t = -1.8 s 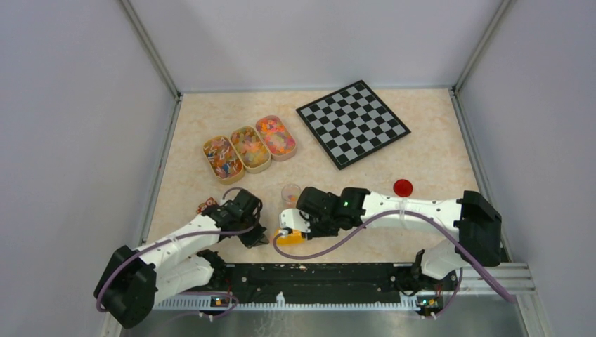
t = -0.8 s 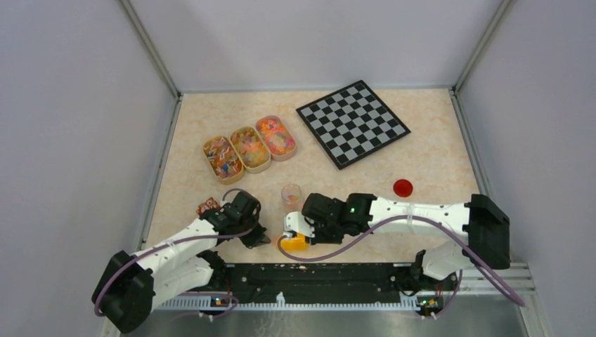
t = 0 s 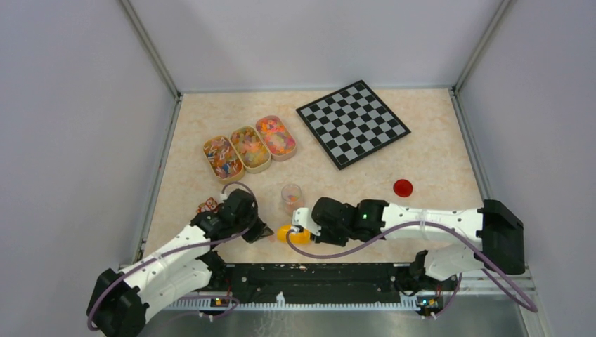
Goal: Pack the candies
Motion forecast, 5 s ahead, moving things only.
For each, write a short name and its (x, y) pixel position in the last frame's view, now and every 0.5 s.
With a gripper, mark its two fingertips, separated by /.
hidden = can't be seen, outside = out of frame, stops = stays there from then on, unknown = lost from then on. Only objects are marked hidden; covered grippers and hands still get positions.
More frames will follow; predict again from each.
robot's left gripper: (272, 231)/(272, 231) (258, 235)/(258, 235) (270, 240)/(270, 240) (261, 235)/(261, 235) (260, 233)/(260, 233) (264, 233)/(264, 233) (268, 232)/(268, 232) (272, 232)/(272, 232) (271, 225)/(271, 225) (268, 231)/(268, 231) (274, 232)/(274, 232)
robot's right gripper: (329, 239)/(329, 232) (330, 246)/(330, 240) (321, 247)/(322, 240) (325, 247)/(326, 241) (335, 235)/(335, 229) (330, 228)/(329, 221) (330, 226)/(329, 220) (331, 229)/(330, 223) (332, 231)/(331, 225) (333, 231)/(333, 225) (335, 235)/(335, 229)

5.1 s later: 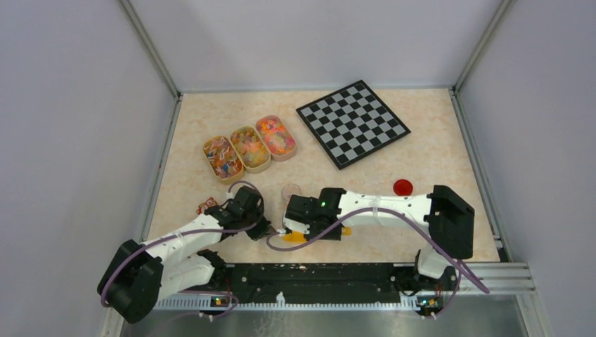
yellow plastic scoop: (317, 235) (319, 233) (321, 231) (322, 231) (322, 240) (320, 245) (323, 246) (330, 247) (326, 245) (322, 241) (324, 236)
small pink candy: (278, 232) (282, 234) (285, 238) (286, 240) (285, 243) (283, 244) stops
robot's left gripper: (275, 231)/(275, 231) (282, 233)/(282, 233) (288, 230)/(288, 230) (280, 229)/(280, 229) (279, 232)/(279, 232) (286, 236)/(286, 236) (282, 231)/(282, 231) (277, 234)/(277, 234) (285, 239)/(285, 239) (277, 234)/(277, 234) (266, 252)/(266, 252)
robot's right gripper: (335, 235)/(335, 228) (342, 235)/(342, 229) (337, 233)/(337, 227) (348, 235)/(349, 229) (356, 248)/(355, 242) (341, 245)/(341, 239) (341, 246)/(341, 240) (353, 247)/(353, 241) (345, 246)/(345, 239) (344, 244)/(344, 237) (348, 232)/(347, 226)

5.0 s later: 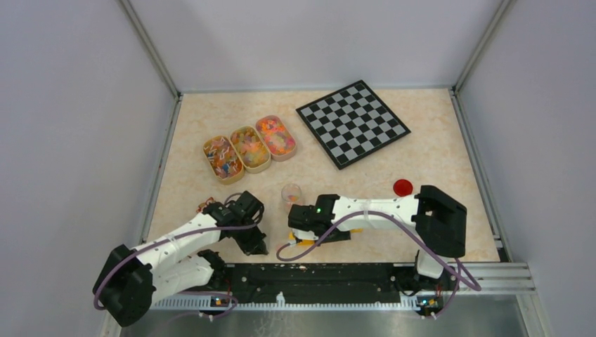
yellow plastic scoop: (324, 236) (322, 235) (319, 235) (315, 236) (313, 237) (312, 237) (314, 241) (317, 248) (318, 247) (315, 233) (304, 222)
robot's left gripper: (266, 252)/(266, 252) (271, 257)/(271, 257) (274, 254)/(274, 254) (277, 253)/(277, 253) (281, 250)/(281, 250) (271, 244)/(271, 244) (255, 238)/(255, 238) (263, 231)/(263, 231) (270, 231)/(270, 231) (262, 205)/(279, 198) (278, 210)/(290, 206)
robot's right gripper: (348, 232)/(347, 226) (346, 226)/(344, 220) (345, 225)/(343, 219) (340, 226)/(338, 220) (335, 228)/(333, 223) (336, 230)/(333, 224) (337, 236)/(335, 230) (341, 251)/(340, 245) (341, 251)/(340, 245) (338, 236)/(338, 230) (333, 228)/(334, 221)

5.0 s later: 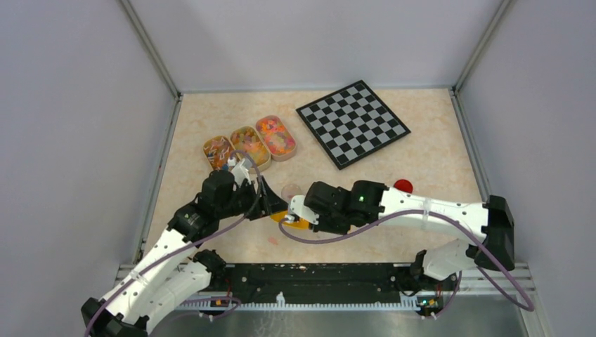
yellow plastic scoop: (304, 222) (308, 219) (313, 216) (326, 230) (340, 243) (351, 250) (354, 250) (349, 240) (350, 240) (349, 241) (346, 204)
robot's left gripper: (278, 210)/(290, 206) (288, 214)/(289, 214) (293, 215)/(293, 215) (294, 219)/(296, 216) (267, 192)/(284, 184) (272, 199)/(286, 200) (309, 232)/(320, 239) (319, 250)/(335, 254) (328, 248)/(340, 251) (339, 256)/(341, 257) (328, 227)/(328, 227)
robot's right gripper: (333, 228)/(334, 221) (330, 225)/(331, 218) (327, 232)/(331, 208) (327, 230)/(330, 211) (332, 221)/(332, 221) (336, 227)/(348, 209) (358, 189)/(376, 180) (372, 182)/(391, 176) (369, 187)/(387, 179) (368, 192)/(385, 184) (366, 204)/(384, 192)

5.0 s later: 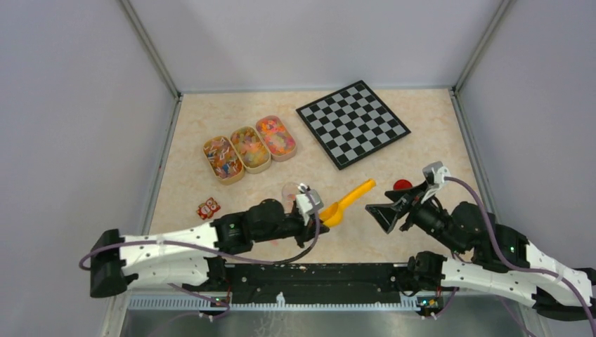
yellow plastic scoop: (346, 204) (330, 216) (322, 228) (318, 231) (318, 232) (318, 233) (318, 235) (315, 239) (307, 248) (303, 251) (303, 251)
robot's left gripper: (329, 228)/(329, 228) (310, 232)/(310, 232) (306, 239)/(306, 239) (303, 241)/(303, 241) (302, 241)/(302, 241) (301, 226)/(302, 245) (269, 188)/(291, 206) (250, 186)/(271, 185) (252, 211)/(255, 209) (255, 229)/(255, 229) (263, 235)/(263, 235)
robot's right gripper: (366, 204)/(384, 192) (349, 214)/(365, 194) (329, 233)/(337, 214) (332, 239)/(339, 220) (337, 240)/(340, 228) (336, 237)/(337, 230) (336, 233)/(338, 227) (324, 253)/(327, 247) (318, 263)/(321, 257) stops

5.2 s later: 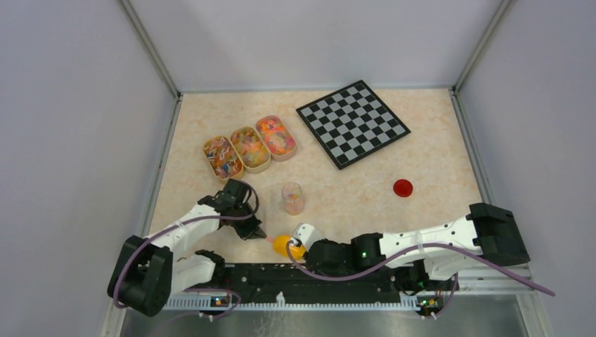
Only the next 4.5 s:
yellow plastic scoop: (304, 251) (307, 251) (306, 252) (304, 249) (303, 246) (303, 246) (303, 246) (309, 245) (310, 242) (312, 236)
robot's left gripper: (266, 236)/(266, 236) (271, 239)/(271, 239) (271, 225)/(271, 225) (259, 236)/(259, 236) (262, 236)/(262, 236) (267, 234)/(267, 234) (271, 226)/(271, 226) (265, 230)/(265, 230) (273, 232)/(273, 232) (271, 232)/(271, 232)
robot's right gripper: (317, 264)/(320, 259) (318, 265)/(322, 259) (317, 265)/(320, 259) (321, 265)/(324, 259) (319, 257)/(322, 251) (319, 256)/(321, 250) (320, 257)/(322, 251) (328, 257)/(330, 251) (329, 254)/(332, 248) (329, 250)/(331, 245)

